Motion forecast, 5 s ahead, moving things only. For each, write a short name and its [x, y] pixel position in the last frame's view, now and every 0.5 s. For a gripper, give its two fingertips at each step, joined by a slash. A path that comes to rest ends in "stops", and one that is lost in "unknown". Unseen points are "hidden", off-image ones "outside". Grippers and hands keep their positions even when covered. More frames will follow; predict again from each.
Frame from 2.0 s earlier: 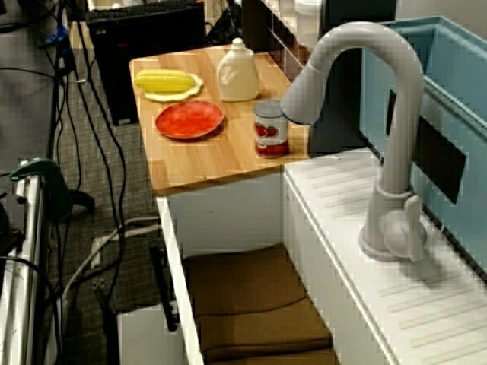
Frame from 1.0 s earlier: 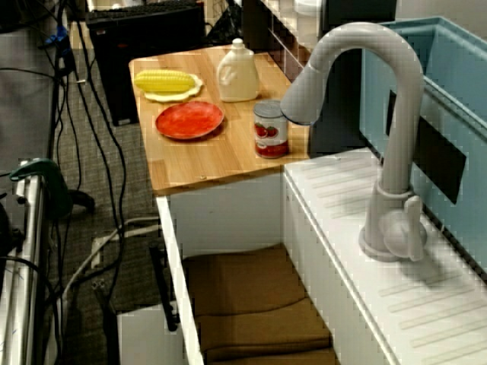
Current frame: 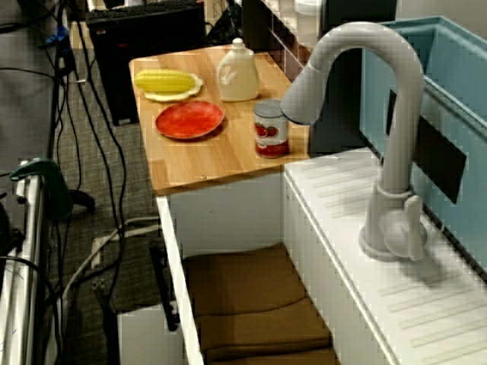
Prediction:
black robot gripper: [113, 8]/[114, 1] [123, 26]/[126, 9] [139, 38]/[141, 18] [142, 40]/[144, 20] [145, 45]/[146, 25] [150, 58]/[151, 37] [156, 70]/[156, 49] [162, 81]/[162, 60] [167, 87]/[166, 65] [169, 87]/[169, 71] [166, 82]/[167, 68]

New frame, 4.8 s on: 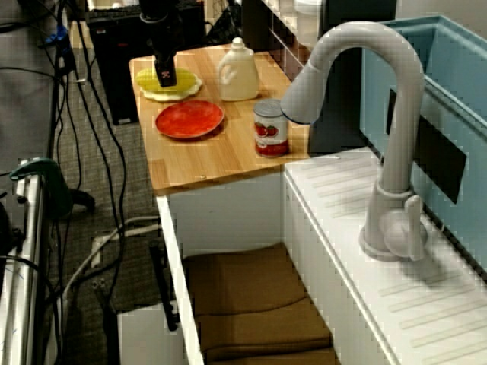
yellow corn cob: [166, 80] [160, 68] [157, 62] [157, 64] [177, 82] [197, 107] [200, 111] stops
black robot gripper: [168, 86]/[169, 72] [162, 75]/[163, 62] [158, 70]/[160, 56] [158, 72]/[160, 58] [179, 91]/[179, 76] [201, 116]/[200, 100] [207, 117]/[205, 97] [209, 110]/[206, 85] [206, 97]/[205, 72] [209, 83]/[207, 59] [212, 77]/[210, 54]

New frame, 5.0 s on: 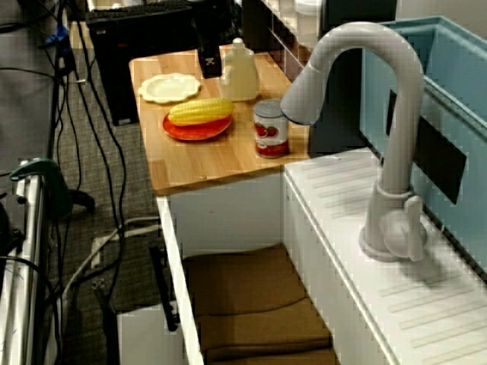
white milk jug: [238, 73] [238, 73] [238, 73] [238, 73] [238, 73] [237, 72] [227, 66] [214, 55] [202, 40] [192, 54] [183, 69]
black robot gripper: [212, 77]/[210, 54] [214, 65]/[212, 44] [222, 63]/[220, 41] [231, 65]/[228, 44] [236, 67]/[234, 48] [236, 66]/[235, 52] [224, 59]/[225, 47] [209, 46]/[211, 34] [193, 28]/[197, 17] [180, 44]/[186, 32] [167, 60]/[175, 46]

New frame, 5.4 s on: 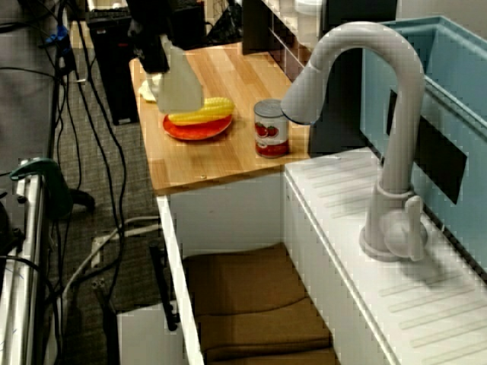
white milk jug: [176, 81] [183, 94] [187, 111] [189, 127] stops
black robot gripper: [157, 72]/[166, 57] [164, 87]/[173, 72] [170, 107]/[178, 90] [174, 124]/[181, 106] [176, 114]/[183, 94] [178, 98]/[184, 75] [187, 92]/[192, 66] [206, 100]/[209, 72] [225, 107]/[226, 77] [242, 109]/[242, 78] [256, 111]/[255, 80]

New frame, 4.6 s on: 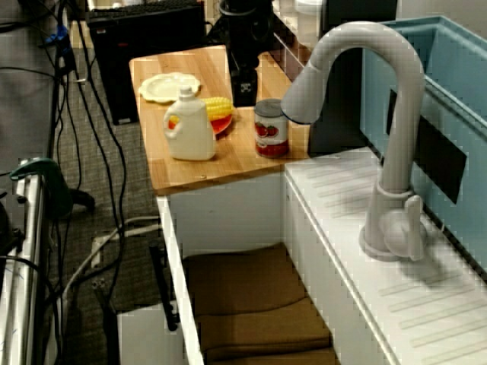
black robot gripper: [245, 106]/[245, 75] [258, 113]/[257, 81] [262, 106]/[259, 76] [255, 107]/[254, 76] [251, 95]/[252, 64] [257, 84]/[256, 55] [258, 91]/[256, 61] [255, 92]/[252, 64] [253, 93]/[248, 66] [255, 95]/[249, 70] [258, 98]/[250, 74]

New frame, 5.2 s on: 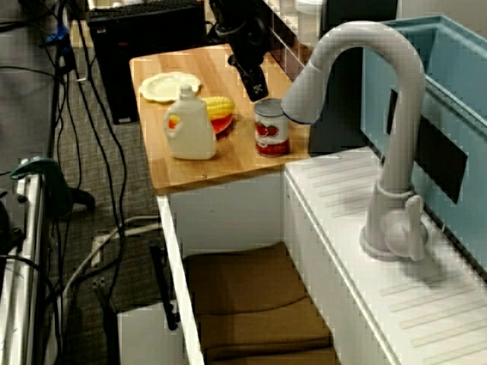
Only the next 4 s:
black robot gripper: [259, 99]/[250, 75] [261, 105]/[253, 79] [250, 99]/[244, 74] [241, 116]/[235, 88] [242, 112]/[237, 84] [247, 94]/[242, 69] [259, 99]/[251, 74] [272, 112]/[262, 87] [269, 122]/[260, 95]

